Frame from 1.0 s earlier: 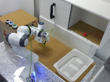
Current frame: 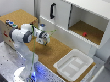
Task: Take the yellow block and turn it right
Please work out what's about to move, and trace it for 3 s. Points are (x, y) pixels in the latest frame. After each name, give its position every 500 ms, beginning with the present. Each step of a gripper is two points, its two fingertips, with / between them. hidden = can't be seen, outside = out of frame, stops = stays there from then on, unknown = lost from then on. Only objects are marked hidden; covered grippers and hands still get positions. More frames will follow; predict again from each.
yellow block: (44, 44) (44, 43) (45, 42) (46, 41) (46, 41) (45, 41) (44, 40)
gripper: (46, 42)/(42, 40) (45, 42)/(43, 41) (45, 39)/(44, 38) (46, 38)/(44, 38) (46, 38)/(44, 37) (44, 38)/(43, 37) (44, 39)/(44, 37)

